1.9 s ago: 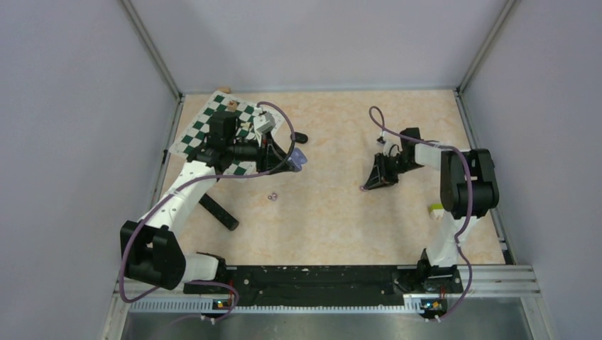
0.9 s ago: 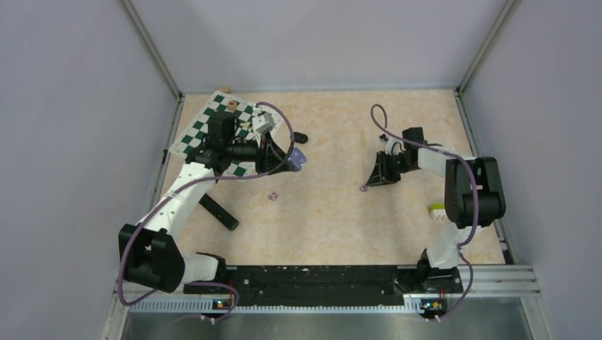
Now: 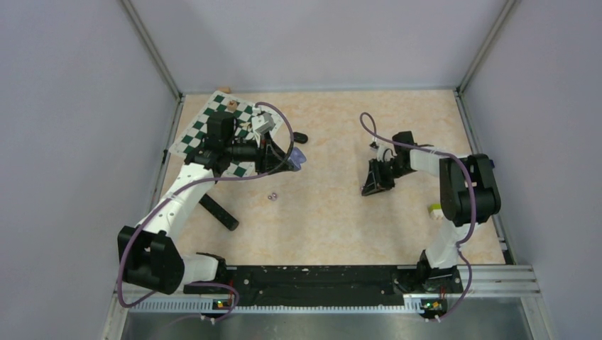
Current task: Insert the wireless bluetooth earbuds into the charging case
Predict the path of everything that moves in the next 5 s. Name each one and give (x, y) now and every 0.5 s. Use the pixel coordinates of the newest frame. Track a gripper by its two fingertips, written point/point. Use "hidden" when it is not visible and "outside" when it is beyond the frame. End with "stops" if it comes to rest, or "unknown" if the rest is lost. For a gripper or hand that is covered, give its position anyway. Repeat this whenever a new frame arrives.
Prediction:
robot's right gripper: (363, 194)/(365, 194) (366, 186)/(369, 186) (371, 184)/(374, 185) (367, 181)/(370, 181) (363, 181)/(366, 182) (360, 184)/(361, 184) (359, 184)/(361, 184) (364, 158)/(365, 158) (358, 172)/(363, 169) (357, 174)/(363, 170) (357, 186)/(362, 181)

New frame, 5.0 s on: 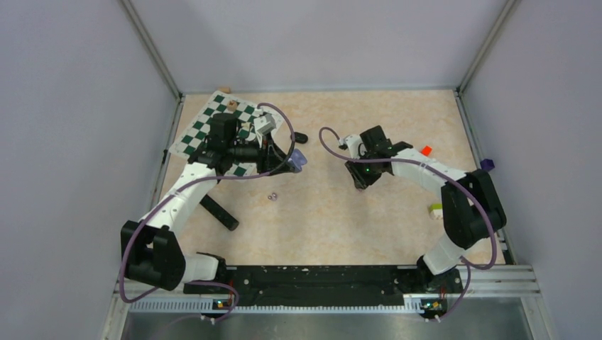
purple earbud one: (359, 187) (359, 187) (359, 187) (359, 188) (359, 189) (359, 188) (358, 163) (348, 140) (328, 153) (316, 166) (311, 174)
robot's right gripper: (356, 186)/(362, 182) (357, 189)/(361, 185) (358, 189)/(361, 186) (358, 188)/(361, 186) (357, 187)/(359, 185) (358, 185)/(359, 185) (359, 167)/(359, 167) (352, 132)/(352, 132) (329, 147)/(329, 147) (313, 168)/(313, 168) (312, 172)/(312, 171)

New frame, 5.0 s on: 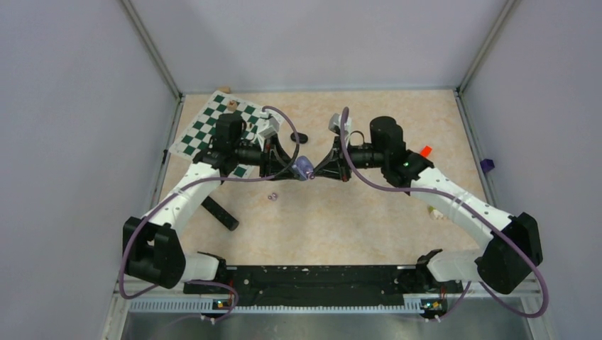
purple earbud one: (310, 175) (308, 173) (307, 171) (307, 172) (306, 173) (305, 173) (305, 174) (303, 174) (299, 174) (293, 173) (291, 173)
robot's right gripper: (312, 172)/(312, 172) (310, 171)/(310, 171) (309, 169)/(309, 168) (309, 171)/(310, 170) (309, 172)/(309, 171) (308, 172)/(308, 171) (307, 173)/(307, 172) (308, 179)/(309, 174) (324, 159)/(327, 150) (311, 164)/(317, 159) (279, 177)/(287, 172)

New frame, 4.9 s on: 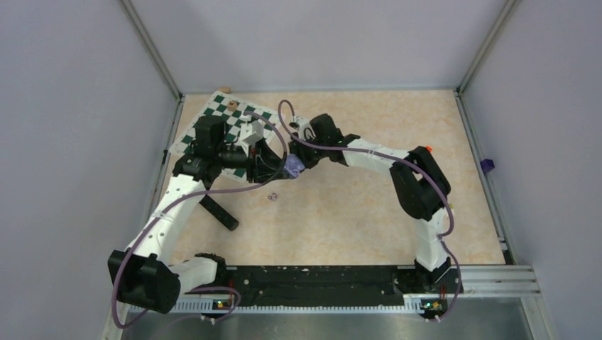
lavender charging case: (293, 166) (292, 170) (291, 171) (289, 172) (288, 172) (288, 171) (288, 170) (289, 170) (295, 171) (307, 178) (312, 183)
purple earbud two: (273, 196) (273, 196) (273, 197) hidden hidden hidden (330, 178) (341, 191) (341, 192) (341, 192) hidden
robot's left gripper: (289, 167)/(289, 174) (287, 170)/(287, 178) (287, 171)/(287, 178) (286, 170)/(286, 178) (286, 169)/(286, 177) (287, 169)/(286, 177) (287, 167)/(286, 175) (288, 167)/(288, 174) (295, 168)/(295, 175) (306, 175)/(306, 181) (312, 183)/(313, 189)
robot's right gripper: (286, 171)/(294, 167) (271, 191)/(280, 186) (271, 195)/(277, 190) (271, 197)/(277, 191) (272, 201)/(276, 197) (278, 193)/(281, 191) (317, 166)/(320, 164) (343, 188)/(345, 185) (346, 169)/(350, 164) (339, 167)/(350, 145) (321, 181)/(330, 155)

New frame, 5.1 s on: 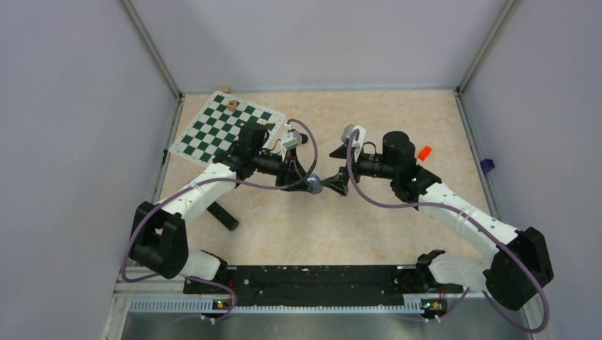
robot's right gripper: (320, 181)/(329, 155) (315, 185)/(325, 159) (321, 173)/(335, 148) (339, 159)/(355, 140) (346, 176)/(357, 174) (349, 185)/(352, 186) (347, 188)/(350, 188) (345, 188)/(347, 189) (340, 187)/(343, 188) (337, 194)/(338, 194) (338, 182)/(338, 182)

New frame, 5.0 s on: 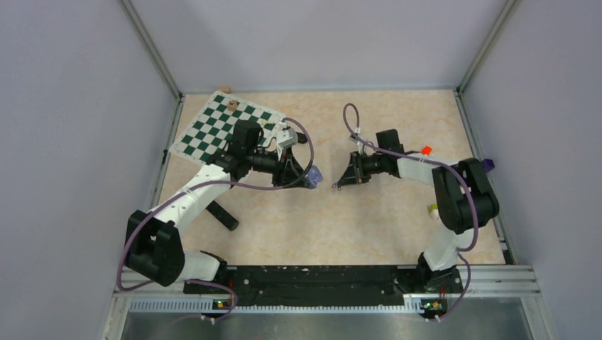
lavender charging case: (311, 177) (315, 173) (321, 168) (324, 168) stops
purple earbud one: (310, 183) (315, 179) (323, 175) (327, 176) stops
purple earbud two: (336, 186) (347, 151) (345, 138) (338, 142) (344, 168) (362, 192) stops
robot's left gripper: (309, 178)/(309, 184) (311, 173)/(311, 179) (319, 168)/(318, 173) (323, 170)/(321, 178) stops
robot's right gripper: (337, 184)/(338, 184) (350, 148)/(350, 148) (351, 123)/(352, 122) (341, 140)/(341, 139) (331, 151)/(332, 150) (349, 142)/(350, 141) (374, 166)/(375, 165) (372, 191)/(375, 191) (370, 191)/(374, 191) (367, 191)/(370, 191) (365, 192)/(366, 192)

